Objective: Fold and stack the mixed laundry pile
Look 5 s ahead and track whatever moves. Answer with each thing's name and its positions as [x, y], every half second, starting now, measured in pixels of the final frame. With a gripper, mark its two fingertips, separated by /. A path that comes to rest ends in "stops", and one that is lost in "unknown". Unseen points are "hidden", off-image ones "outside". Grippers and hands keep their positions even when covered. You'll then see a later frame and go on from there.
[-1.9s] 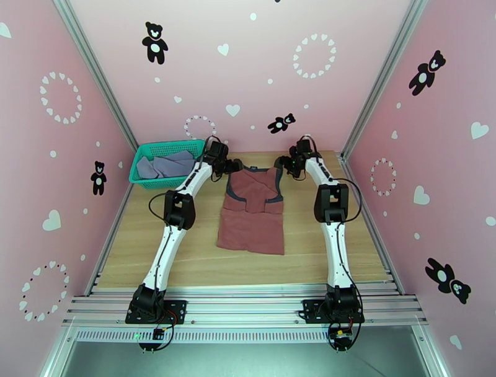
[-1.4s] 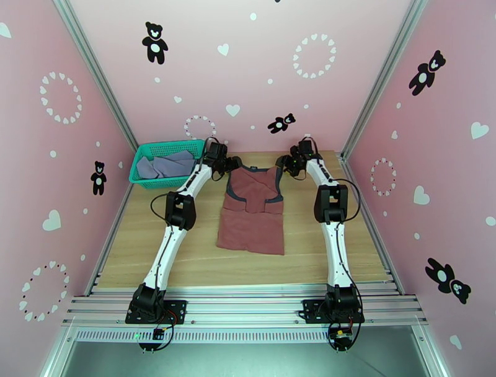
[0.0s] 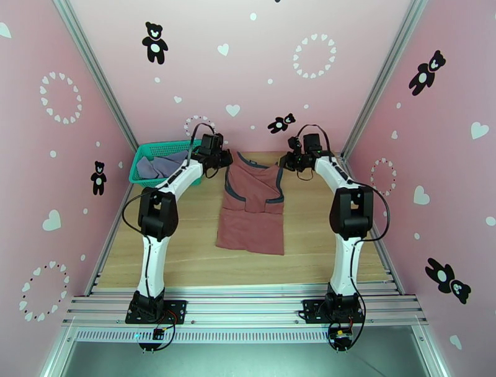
red tank top with dark trim: [252, 207] [251, 214] [251, 220] [250, 226] stops
left gripper: [231, 157]/[231, 155] [228, 180]/[228, 177] [225, 202]/[225, 199] [224, 222]/[224, 219] [219, 225]/[219, 220] [225, 218]/[224, 209] [226, 215]/[226, 211] [224, 211]/[224, 207] [223, 225]/[223, 221] [222, 232]/[222, 228] [216, 234]/[215, 225]
right gripper: [280, 164]/[281, 161] [278, 189]/[278, 185] [276, 214]/[276, 210] [274, 236]/[274, 233] [274, 235]/[274, 228] [270, 244]/[270, 237] [265, 250]/[263, 243] [274, 236]/[273, 232] [280, 230]/[278, 226] [276, 250]/[274, 246] [268, 261]/[264, 252]

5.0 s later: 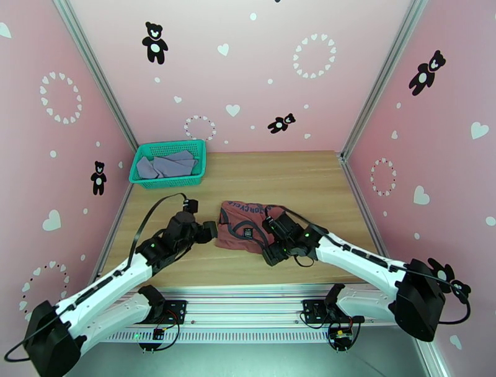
left gripper: [216, 234]/[215, 225] [229, 220]/[229, 212] [224, 237]/[223, 232] [220, 248]/[220, 245] [225, 233]/[224, 228] [229, 218]/[229, 211] [230, 210]/[231, 203] [230, 203]/[231, 196] [228, 213]/[228, 209] [246, 196]/[246, 193] [252, 189]/[253, 182]
right gripper: [268, 261]/[264, 252] [270, 225]/[268, 217] [271, 221]/[269, 214] [272, 218]/[271, 211] [274, 213]/[273, 208] [276, 208]/[275, 205] [275, 207]/[275, 202] [273, 207]/[273, 200] [276, 221]/[276, 218] [278, 233]/[279, 230] [276, 220]/[279, 211]

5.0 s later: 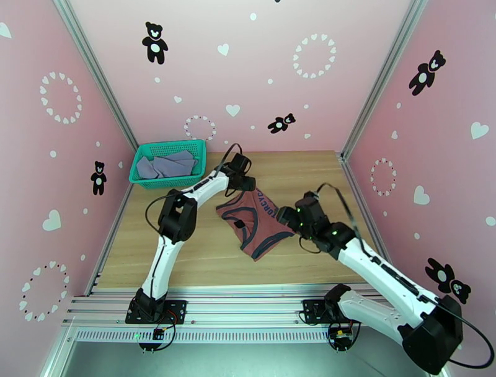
red tank top with dark trim: [257, 223] [257, 223] [257, 223] [257, 216] [259, 216] [260, 216] [260, 216] [260, 213] [261, 209] [261, 206] [253, 188]
left gripper: [252, 189]/[253, 182] [229, 201]/[229, 193] [229, 215]/[229, 211] [238, 193]/[238, 190] [245, 180]/[245, 173] [238, 203]/[238, 195] [237, 221]/[234, 212] [240, 218]/[236, 210] [242, 211]/[239, 205] [244, 205]/[242, 201] [235, 184]/[234, 180]
right gripper: [276, 220]/[279, 211] [264, 190]/[263, 182] [255, 192]/[254, 188] [270, 195]/[270, 192] [283, 208]/[284, 202] [277, 198]/[277, 191] [270, 193]/[269, 186] [271, 195]/[269, 188] [273, 194]/[272, 189] [274, 193]/[274, 190] [270, 180]/[270, 177]

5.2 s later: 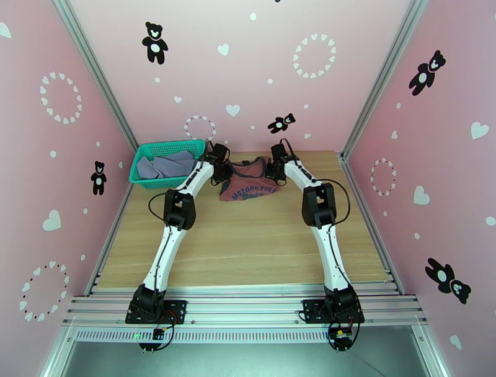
lavender-blue garment: [166, 166] [166, 166] [166, 166] [166, 166] [166, 166] [166, 166] [167, 165] [170, 156] [189, 166] [216, 210] [227, 236]
left gripper: [230, 174]/[229, 171] [229, 167]/[227, 164] [235, 155]/[231, 148] [229, 139]/[225, 130] [203, 140]/[199, 131] [177, 169]/[173, 162] [174, 168]/[173, 165] [169, 136]/[167, 132] [185, 138]/[183, 134] [222, 184]/[221, 178] [241, 219]/[238, 212]
right gripper: [267, 174]/[267, 171] [266, 171]/[267, 168] [266, 167]/[268, 161] [271, 161]/[272, 153] [274, 171]/[275, 162] [267, 196]/[267, 188] [266, 197]/[266, 188] [270, 193]/[270, 184] [273, 196]/[273, 186] [273, 208]/[273, 198] [272, 219]/[271, 210]

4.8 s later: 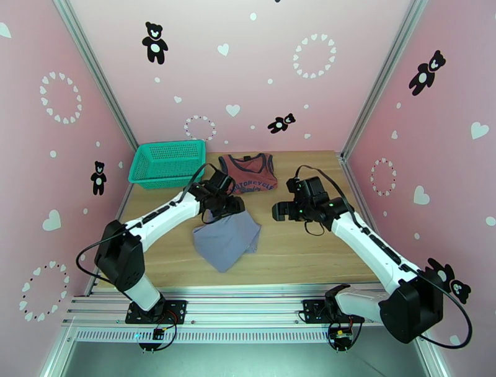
lavender-blue garment: [226, 237] [227, 234] [228, 232] [227, 227] [226, 221] [224, 216] [221, 213] [207, 194] [183, 198] [228, 217] [246, 222]
left gripper: [243, 210]/[241, 202] [238, 232]/[234, 226] [232, 254]/[227, 250] [229, 258]/[225, 255] [229, 250]/[226, 248] [215, 223]/[214, 220] [198, 210]/[198, 206] [181, 165]/[180, 161] [169, 160]/[168, 156] [222, 167]/[222, 164] [252, 179]/[252, 176]
right gripper: [274, 217]/[274, 207] [269, 223]/[268, 214] [264, 228]/[263, 220] [260, 227]/[259, 221] [257, 223]/[257, 220] [253, 214]/[252, 211] [258, 195]/[257, 192] [258, 187]/[257, 184] [233, 207]/[233, 203] [270, 217]/[271, 214] [282, 226]/[282, 218]

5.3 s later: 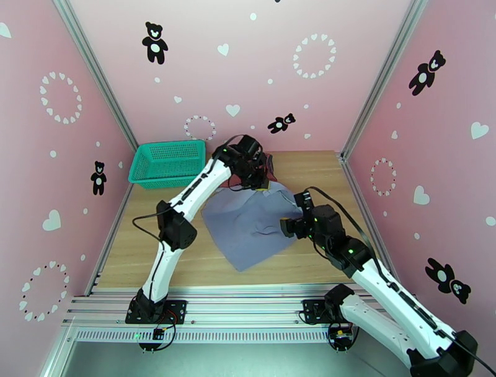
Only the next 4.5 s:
left gripper: [263, 188]/[265, 185] [262, 185]/[263, 182] [260, 184]/[261, 180] [259, 185]/[260, 179] [242, 182]/[252, 171] [207, 186]/[230, 170] [198, 221]/[218, 207] [208, 220]/[221, 205] [209, 224]/[222, 208] [210, 227]/[222, 211]
right gripper: [283, 232]/[281, 221] [272, 215]/[285, 197] [264, 202]/[284, 180] [260, 197]/[276, 176] [261, 194]/[271, 180] [267, 189]/[270, 186] [270, 192]/[273, 189] [270, 193]/[273, 190] [270, 196]/[273, 193] [270, 197]/[273, 194]

